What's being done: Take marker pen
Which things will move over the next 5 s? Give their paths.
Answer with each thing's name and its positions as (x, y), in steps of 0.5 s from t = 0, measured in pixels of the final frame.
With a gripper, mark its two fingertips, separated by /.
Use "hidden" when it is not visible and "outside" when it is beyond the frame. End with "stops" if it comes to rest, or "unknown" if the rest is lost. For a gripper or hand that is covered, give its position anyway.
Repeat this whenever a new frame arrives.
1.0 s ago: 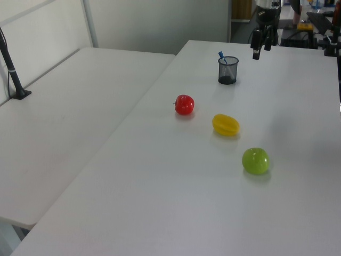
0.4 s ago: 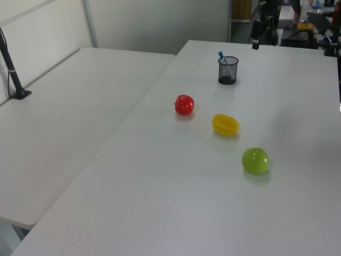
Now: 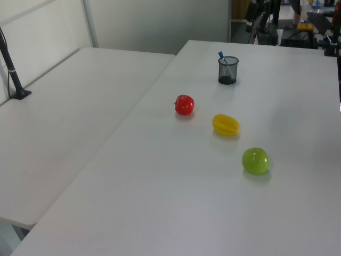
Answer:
blue and white marker pen: (228, 66) (228, 66) (228, 66) (228, 66) (228, 66) (228, 66) (228, 66) (228, 66) (228, 66) (227, 56) (224, 29)
gripper: (261, 26)/(248, 31) (248, 25)/(234, 29) (237, 35)/(223, 39) (229, 43)/(218, 47) (224, 50)/(218, 53) (223, 52)/(221, 54) (223, 52)/(221, 53) (224, 52)/(221, 54) (224, 52)/(221, 54) (223, 43)/(220, 44) (222, 11)/(220, 12)

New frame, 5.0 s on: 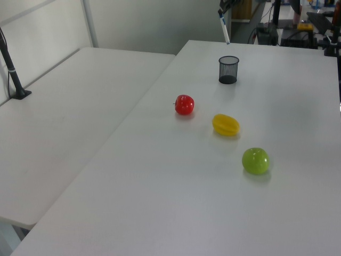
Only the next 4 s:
blue and white marker pen: (224, 28) (224, 38) (233, 68) (243, 99) (246, 115) (247, 117) stops
gripper: (222, 12)/(220, 13) (220, 20)/(218, 21) (224, 56)/(222, 58) (228, 88)/(227, 89) (231, 109)/(230, 111) (232, 110)/(230, 114) (230, 87)/(224, 97) (254, 47)/(246, 55) (270, 42)/(262, 50)

